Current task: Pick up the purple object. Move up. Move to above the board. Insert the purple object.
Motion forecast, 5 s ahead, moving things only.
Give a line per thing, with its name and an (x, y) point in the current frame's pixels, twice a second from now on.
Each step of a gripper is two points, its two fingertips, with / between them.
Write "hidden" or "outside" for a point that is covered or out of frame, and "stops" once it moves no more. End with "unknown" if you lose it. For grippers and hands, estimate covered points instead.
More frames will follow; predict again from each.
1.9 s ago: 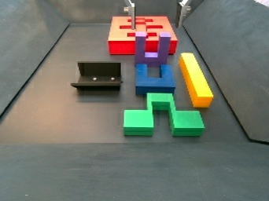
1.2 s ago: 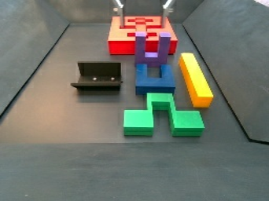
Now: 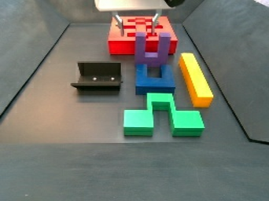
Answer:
purple U-shaped block: (153, 50) (153, 50) (153, 49) (154, 48) (154, 48) (154, 48) (157, 44) (157, 27) hidden hidden hidden
gripper: (122, 34)/(150, 34) (126, 40)/(154, 39) (128, 44)/(155, 43) (135, 43)/(147, 42) (136, 42)/(148, 42) (135, 42)/(147, 42) (137, 40)/(149, 40) (137, 7)/(151, 7) outside outside outside

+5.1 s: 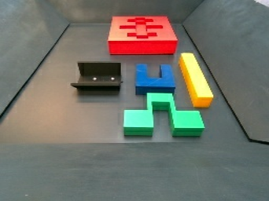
purple U-shaped block: hidden hidden hidden hidden (139, 0) (141, 2) (143, 5) (143, 6) (141, 6) (140, 6) (141, 9)
gripper: outside outside outside outside outside outside outside outside outside outside (126, 1)/(136, 1)

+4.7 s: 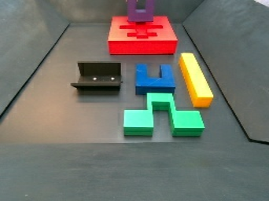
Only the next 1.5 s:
purple U-shaped block: (141, 7) (141, 11) (141, 15) (140, 18)
gripper: outside (127, 2)/(136, 3) (126, 9)/(136, 10) (126, 13)/(135, 13)

